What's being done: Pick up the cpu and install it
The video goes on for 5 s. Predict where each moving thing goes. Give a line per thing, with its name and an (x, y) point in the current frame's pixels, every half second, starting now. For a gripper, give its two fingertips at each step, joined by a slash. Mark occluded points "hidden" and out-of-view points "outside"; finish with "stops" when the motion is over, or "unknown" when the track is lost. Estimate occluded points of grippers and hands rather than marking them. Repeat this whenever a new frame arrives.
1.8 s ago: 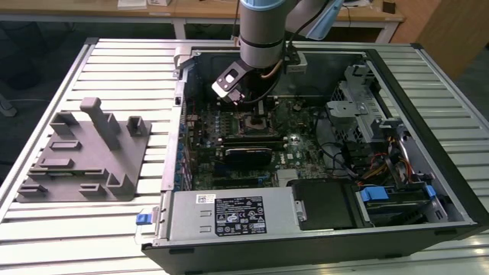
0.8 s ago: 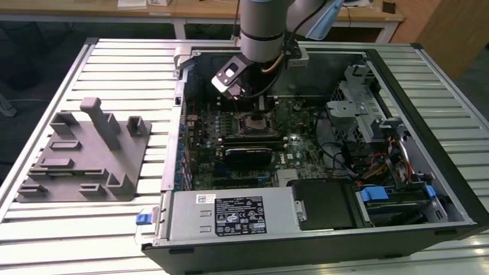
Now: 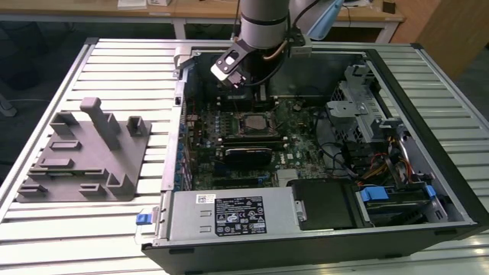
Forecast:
gripper: (257, 111)/(257, 111) (257, 110)/(257, 109) (258, 110)/(258, 109) (258, 110)/(258, 110) (258, 110)/(258, 110) (258, 110)/(258, 109) (259, 107)/(258, 107) (259, 103)/(259, 103) (259, 101)/(259, 101) (261, 101)/(261, 101) (268, 101)/(267, 101)

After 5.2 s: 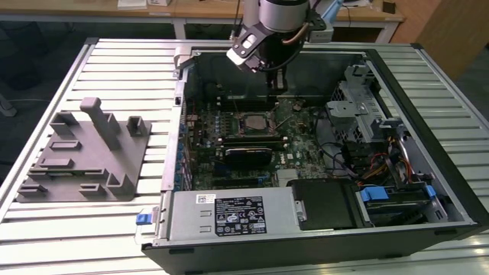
gripper: (270, 101)/(270, 101) (278, 101)/(278, 101) (285, 101)/(285, 101) (292, 101)/(291, 101) (297, 101)/(296, 101) (299, 101)/(299, 101) (299, 104)/(299, 104) (298, 107)/(298, 107) (298, 109)/(298, 109) (298, 109)/(297, 109) (293, 109)/(293, 108)

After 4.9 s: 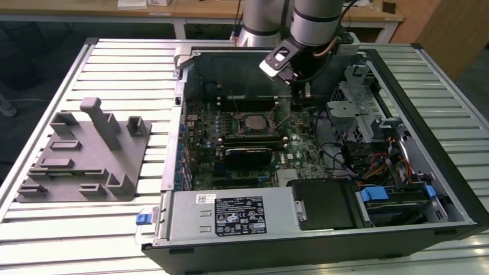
metal CPU socket load plate: (283, 112) (276, 110) (267, 112) (258, 119) (255, 123) stops
gripper: (294, 109)/(294, 109) (288, 109)/(288, 108) (281, 108)/(281, 108) (274, 108)/(274, 108) (271, 108)/(271, 108) (269, 108)/(269, 108) (266, 109)/(266, 109) (266, 110)/(266, 110) (266, 111)/(266, 111) (264, 112)/(264, 112) (262, 113)/(262, 113)

